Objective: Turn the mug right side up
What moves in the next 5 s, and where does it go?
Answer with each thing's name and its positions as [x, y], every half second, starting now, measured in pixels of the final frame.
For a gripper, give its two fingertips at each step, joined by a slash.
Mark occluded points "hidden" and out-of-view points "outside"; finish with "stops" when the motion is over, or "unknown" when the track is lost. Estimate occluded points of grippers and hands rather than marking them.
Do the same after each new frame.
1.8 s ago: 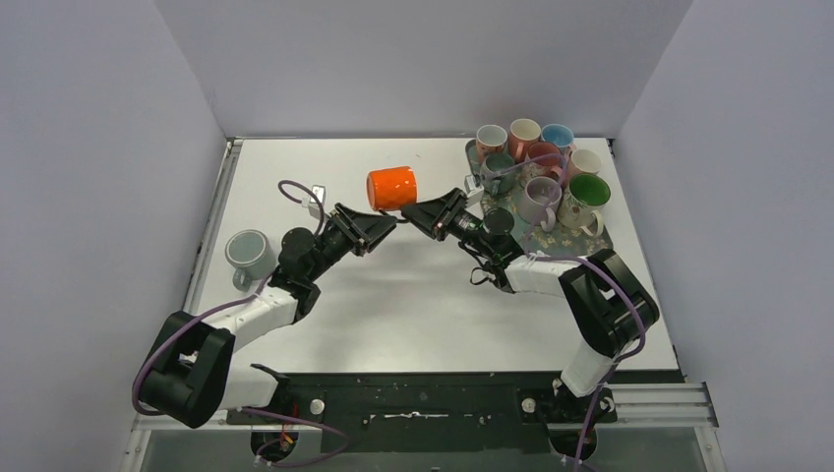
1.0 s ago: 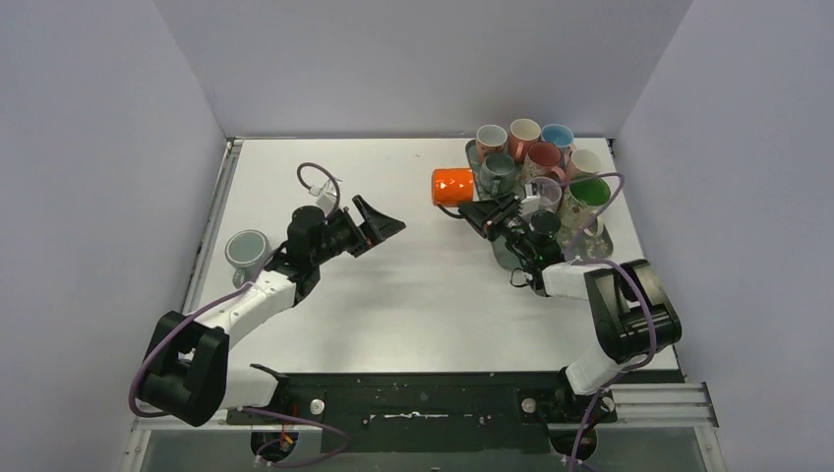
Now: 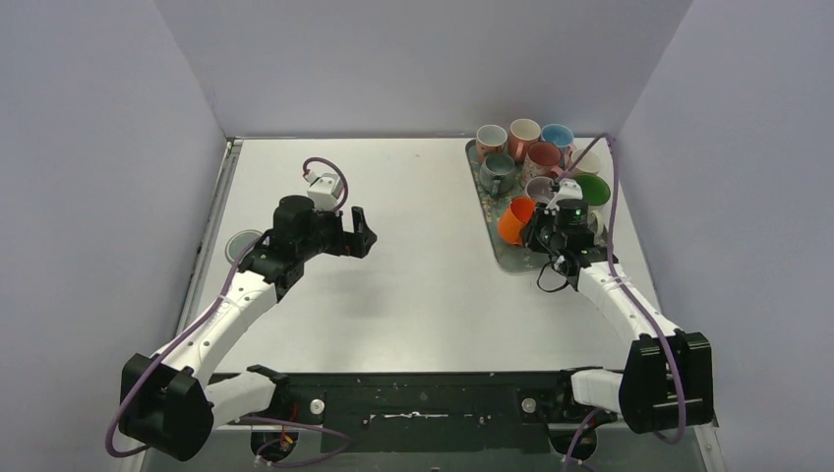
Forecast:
grey-green mug: [249, 256] [249, 256] [249, 256] [249, 256] [249, 256] [249, 256] [249, 256] [252, 257] [253, 257] [259, 257] [268, 257]
left gripper: [377, 237]/[358, 207] [376, 238]/[359, 208] [373, 239]/[359, 209] [370, 239]/[357, 210] [362, 237]/[352, 209] [342, 236]/[331, 206] [293, 236]/[274, 207] [274, 244]/[256, 215] [274, 243]/[244, 213] [296, 247]/[267, 214] [311, 251]/[288, 223]
right gripper: [523, 237]/[526, 231] [516, 234]/[522, 229] [512, 231]/[519, 227] [508, 230]/[516, 226] [502, 228]/[510, 209] [494, 217]/[505, 190] [481, 203]/[505, 180] [469, 211]/[499, 186] [461, 215]/[495, 193] stops

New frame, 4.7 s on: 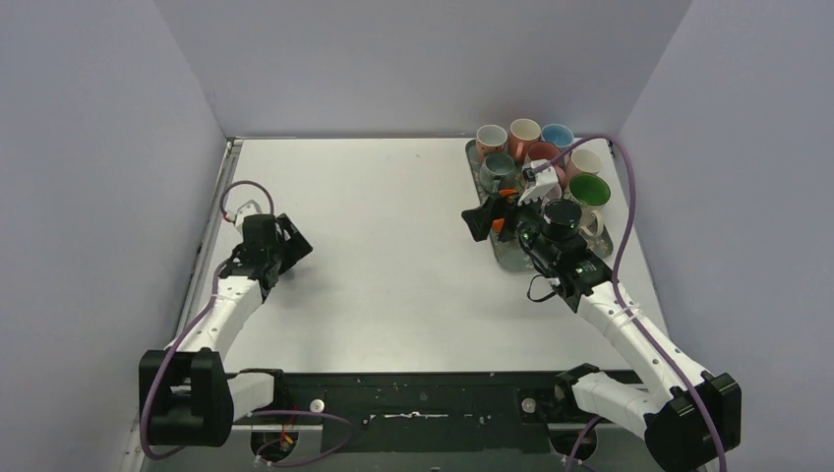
grey-green mug: [266, 257] [269, 256] [273, 256] [284, 251] [307, 238] [330, 226] [348, 208] [363, 198] [372, 199] stops
left gripper: [313, 249]/[285, 215] [309, 254]/[290, 229] [306, 258]/[294, 243] [309, 258]/[302, 249] [322, 249]/[316, 241] [336, 241]/[329, 234] [350, 230]/[343, 224] [361, 223]/[356, 218] [369, 225]/[364, 219] stops
right gripper: [461, 214]/[495, 192] [463, 214]/[496, 191] [464, 214]/[496, 191] [459, 216]/[493, 191] [443, 220]/[484, 194] [427, 225]/[475, 196] [401, 229]/[436, 212] [381, 226]/[387, 235] [380, 223]/[386, 231] [376, 222]/[383, 228] [374, 222]/[380, 226]

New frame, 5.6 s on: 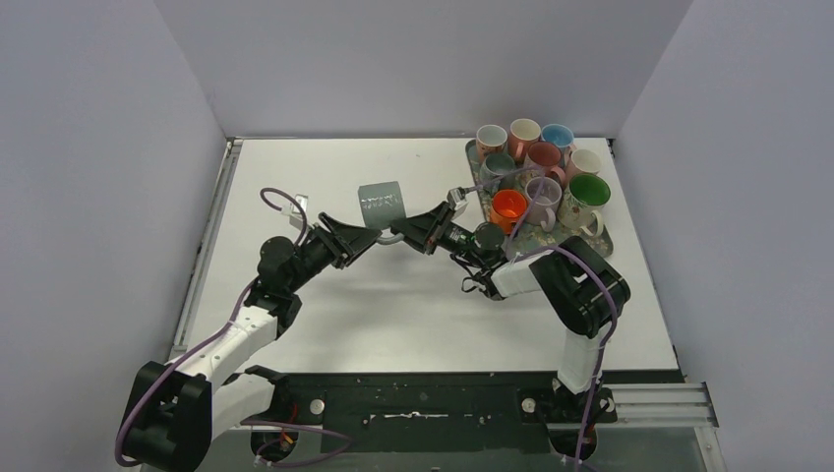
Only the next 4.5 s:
grey-green mug: [382, 207] [413, 214] [453, 234] [501, 242] [528, 244] [535, 242] stops
left gripper: [380, 233]/[322, 214] [380, 228]/[332, 204] [359, 236]/[334, 206] [353, 239]/[334, 209] [351, 241]/[334, 211] [351, 241]/[334, 213] [351, 241]/[334, 213] [352, 238]/[333, 209] [352, 218]/[318, 196] [347, 203]/[299, 189]
right gripper: [391, 228]/[395, 223] [421, 235]/[426, 228] [457, 254]/[462, 247] [497, 260]/[503, 253] [521, 262]/[526, 256] [525, 260]/[531, 255] [523, 257]/[529, 249] [512, 239]/[533, 207] [501, 215]/[531, 179] [494, 198]/[535, 170]

